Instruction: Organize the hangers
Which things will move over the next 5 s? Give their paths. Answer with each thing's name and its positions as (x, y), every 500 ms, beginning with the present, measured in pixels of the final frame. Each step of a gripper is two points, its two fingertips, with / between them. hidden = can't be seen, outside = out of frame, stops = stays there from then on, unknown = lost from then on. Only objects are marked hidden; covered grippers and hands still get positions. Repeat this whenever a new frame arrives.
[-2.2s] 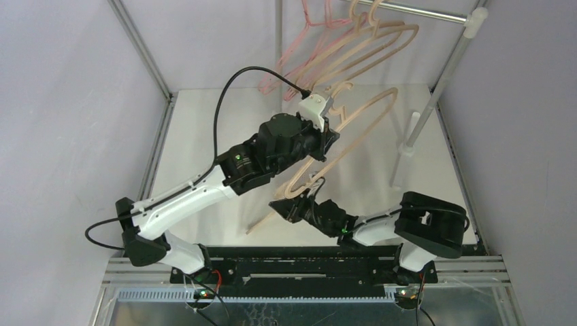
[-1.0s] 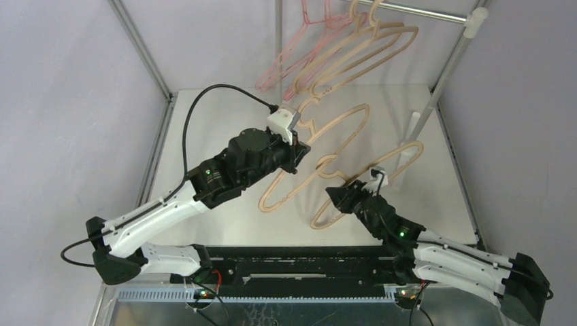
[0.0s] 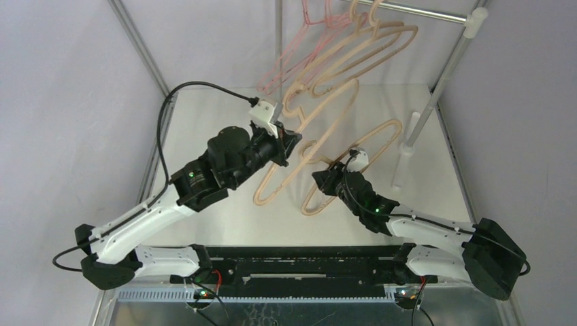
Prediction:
beige plastic hanger: (305, 138) (278, 142) (275, 150) stops
beige plastic hanger: (348, 164) (367, 161) (369, 131) (375, 96) (387, 75) (396, 59) (396, 53) (397, 53) (398, 53) (400, 57) (399, 59)
beige plastic hanger: (364, 55) (361, 43) (366, 61) (368, 56) (363, 58) (363, 56) (363, 54) (366, 53) (369, 52) (369, 53) (367, 56)
robot's left gripper: (300, 134)/(300, 134) (274, 137)/(274, 137) (274, 141)/(274, 141) (273, 146)/(273, 146) stops
robot's right gripper: (316, 173)/(318, 174) (332, 171)/(335, 172) (336, 141)/(337, 142) (346, 101)/(346, 102) (368, 73)/(368, 75) (377, 53)/(376, 54) (381, 44)/(380, 46) (387, 33)/(386, 36) (391, 25)/(381, 40) (384, 46)/(377, 64) (389, 57)/(397, 73)

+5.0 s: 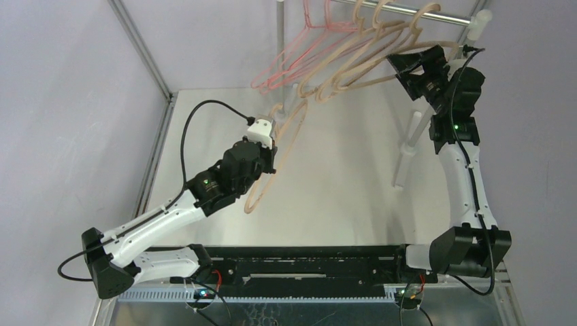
beige plastic hanger: (276, 153) (277, 153) (276, 153) (275, 153) (274, 153) (273, 153) (273, 154) (273, 154) (278, 158) (293, 166) (309, 173)
beige plastic hanger: (399, 59) (404, 62) (404, 62) (403, 61) (402, 62) (392, 58) (364, 55) (339, 53) (355, 58) (351, 56) (348, 54)
beige plastic hanger: (367, 56) (367, 55) (367, 56) (366, 57) (366, 57) (366, 58) (350, 55) (336, 53) (349, 58) (346, 56) (343, 54)
beige plastic hanger: (351, 53) (352, 53) (352, 53) (352, 54) (351, 53) (351, 54) (341, 53) (333, 53) (345, 57) (342, 55) (340, 53)
robot's left gripper: (275, 147)/(275, 147) (276, 148)/(276, 148) (277, 148)/(277, 148) (275, 148)/(275, 148) (274, 147)/(274, 147) (272, 147)/(272, 147) (272, 147)/(272, 147) (271, 148)/(271, 148) (277, 152)/(277, 152) (288, 162)/(288, 162) (305, 177)/(305, 177)
robot's right gripper: (389, 57)/(397, 73) (380, 86)/(401, 98) (402, 93)/(415, 97) (411, 68)/(411, 68) (428, 53)/(428, 53) (421, 29)/(421, 29) (384, 9)/(384, 9) (350, 16)/(350, 16) (366, 41)/(375, 43) (388, 51)/(412, 57) (374, 130)/(401, 135)

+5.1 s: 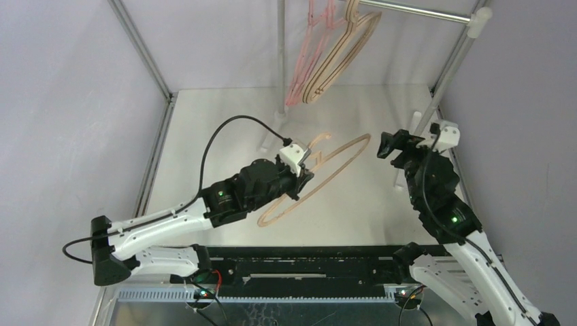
beige plastic hanger: (314, 175) (330, 148) (343, 123) (356, 99) (363, 94) (366, 95) (365, 101) (362, 104) (358, 107) (366, 103) (384, 80)
robot's left gripper: (312, 173)/(312, 173) (345, 117)/(345, 117) (357, 95)/(357, 95) (356, 94)/(356, 94) (359, 92)/(359, 92) (362, 94)/(362, 94) (361, 100)/(361, 100) (358, 101)/(358, 101) (355, 109)/(355, 109) (328, 124)/(339, 136) (310, 120)/(324, 133)
robot's right gripper: (383, 133)/(410, 139) (385, 138)/(411, 144) (371, 133)/(398, 138) (345, 139)/(366, 145) (347, 150)/(359, 153) (336, 148)/(346, 150) (336, 139)/(342, 139) (331, 131)/(335, 134) (330, 123)/(330, 123) (336, 122)/(335, 122) (344, 102)/(343, 103)

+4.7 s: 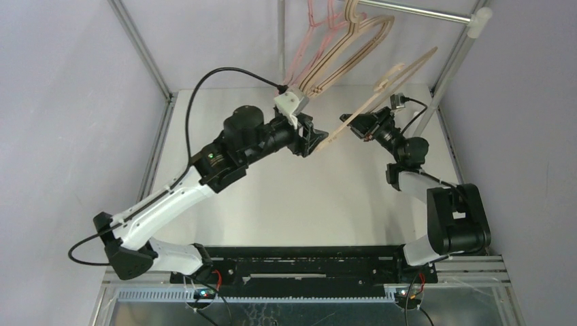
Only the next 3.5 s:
beige plastic hanger: (379, 97) (388, 66) (396, 42) (397, 46) (400, 64) (406, 66) (407, 62) (406, 60)
robot's left gripper: (314, 119)/(328, 133) (309, 123)/(323, 137) (302, 129)/(316, 142) (296, 134)/(313, 148) (278, 136)/(302, 151) (248, 150)/(273, 153) (246, 152)/(271, 152) (241, 158)/(266, 156)
robot's right gripper: (342, 114)/(341, 115) (347, 88)/(346, 89) (365, 53)/(363, 55) (368, 61)/(366, 63) (372, 66)/(365, 81) (381, 84)/(390, 96) (401, 106)/(421, 119) (372, 147)/(394, 155)

